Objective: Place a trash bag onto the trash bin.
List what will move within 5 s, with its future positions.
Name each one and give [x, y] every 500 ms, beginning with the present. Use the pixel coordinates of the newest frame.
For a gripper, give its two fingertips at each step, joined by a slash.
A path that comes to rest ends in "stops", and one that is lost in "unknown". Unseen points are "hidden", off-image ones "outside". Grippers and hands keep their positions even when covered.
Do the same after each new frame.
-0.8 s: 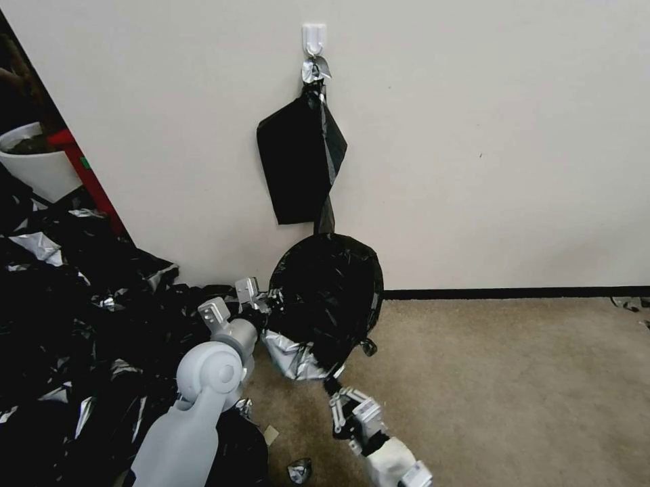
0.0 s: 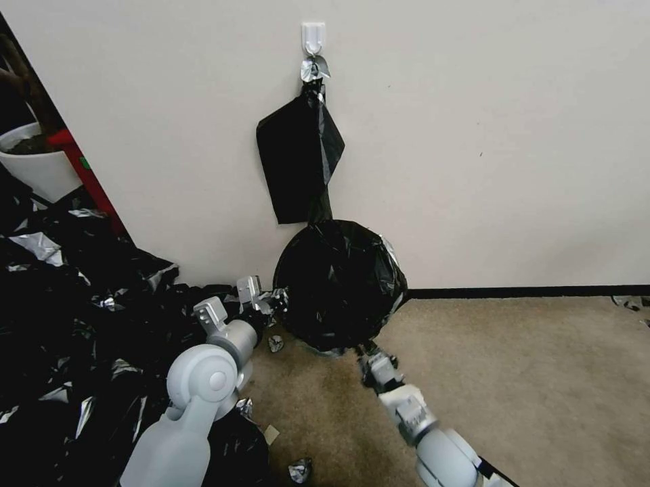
green trash bin: [337, 290] [331, 304] [331, 311] [336, 317] [346, 326] [360, 338] [367, 348] [371, 351] [372, 353] [347, 349] [338, 380]
black trash bag: [338, 286] [331, 299] [332, 305] [338, 310] [349, 319] [363, 330] [369, 344] [373, 345] [374, 348] [347, 343] [338, 376]
robot's left gripper: [290, 283]/[291, 282] [286, 280]/[288, 279] [287, 285]/[288, 284] [295, 296]/[296, 296] [299, 292]/[300, 292] [314, 298]/[315, 298] [320, 300]/[321, 300] [323, 303]/[324, 303] [325, 304]/[327, 304] [301, 314]/[302, 314] [293, 352]/[295, 351]
robot's right gripper: [355, 335]/[351, 338] [354, 375]/[346, 408] [345, 321]/[329, 370] [342, 288]/[330, 287] [349, 304]/[348, 304] [347, 312]/[346, 312] [372, 307]/[372, 307] [347, 318]/[347, 318] [361, 312]/[360, 312] [340, 288]/[315, 296] [399, 253]/[350, 258]

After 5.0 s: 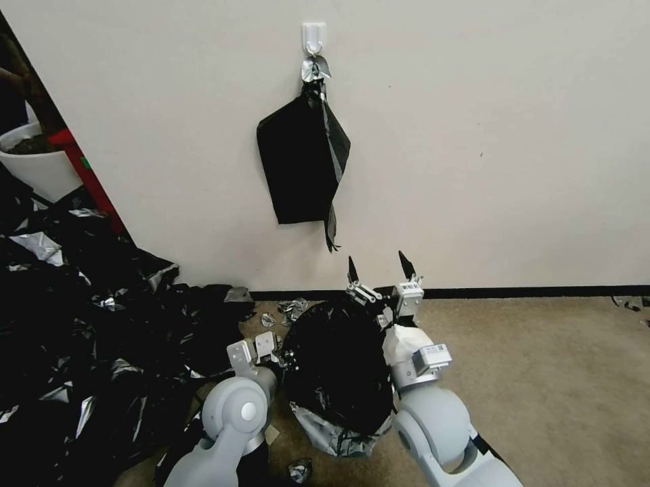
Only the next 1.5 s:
robot's left gripper: [293, 352]/[295, 351] [269, 344]/[291, 337] [251, 319]/[289, 308] [194, 246]/[240, 249]
robot's right gripper: [399, 253]/[350, 258] [410, 262]/[362, 264] [441, 262]/[392, 258] [479, 258]/[426, 255]

